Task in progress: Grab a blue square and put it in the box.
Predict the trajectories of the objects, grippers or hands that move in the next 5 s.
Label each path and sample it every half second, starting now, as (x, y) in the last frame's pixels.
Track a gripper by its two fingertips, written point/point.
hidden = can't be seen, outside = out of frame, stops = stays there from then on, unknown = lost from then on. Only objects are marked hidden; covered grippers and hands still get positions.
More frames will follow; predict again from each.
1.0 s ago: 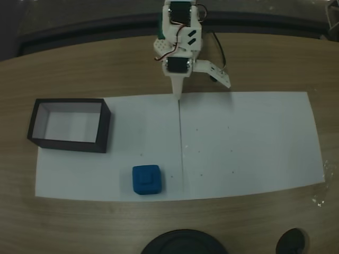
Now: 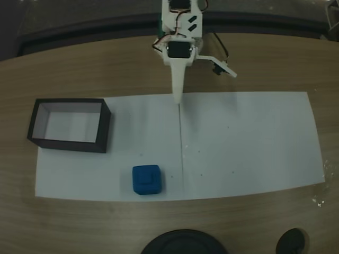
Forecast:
blue cube: (147, 179) (147, 179) (147, 179) (147, 179) (137, 178) (91, 159) (50, 123) (55, 128) stops
white robot gripper: (178, 104)/(178, 101) (171, 133)/(171, 130) (146, 177)/(148, 166) (147, 194)/(149, 174) (137, 192)/(138, 173) (85, 170)/(91, 156) (36, 128)/(48, 119) (39, 135)/(53, 122) (23, 113)/(30, 112) (101, 52)/(94, 44) outside

